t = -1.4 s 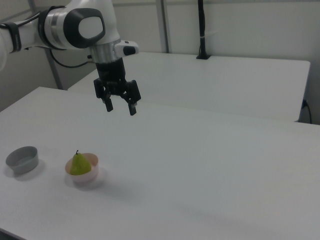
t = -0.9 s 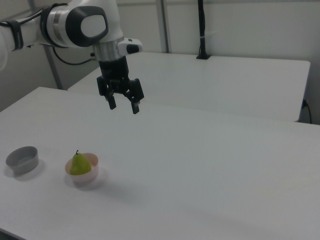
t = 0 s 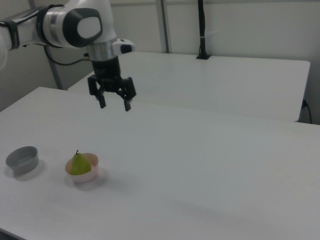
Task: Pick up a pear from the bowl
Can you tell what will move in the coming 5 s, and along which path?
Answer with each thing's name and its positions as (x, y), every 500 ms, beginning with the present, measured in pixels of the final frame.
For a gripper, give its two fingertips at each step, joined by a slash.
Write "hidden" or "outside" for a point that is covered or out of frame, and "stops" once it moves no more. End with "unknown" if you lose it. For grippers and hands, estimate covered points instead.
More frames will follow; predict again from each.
green pear: (80, 165) (80, 165) (80, 165) (80, 165) (80, 165) (81, 165) (80, 161) (76, 148) (77, 136) (107, 134) (120, 147)
gripper: (127, 109)/(104, 107) (93, 100)/(69, 101) (80, 125)/(56, 126) (89, 149)/(66, 151) (92, 159)/(71, 162) (93, 165)/(73, 168) (93, 168)/(76, 170) (92, 160)/(74, 163) (85, 137)/(66, 139) (121, 135)/(102, 135) (142, 143)/(123, 142)

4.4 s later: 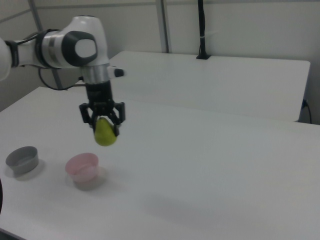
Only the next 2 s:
green pear: (105, 132) (119, 145) (132, 158) (141, 166) (142, 166)
gripper: (116, 135)/(98, 135) (141, 141)/(122, 140) (151, 163)/(134, 162) (154, 168)/(132, 167) (156, 135)/(134, 136)

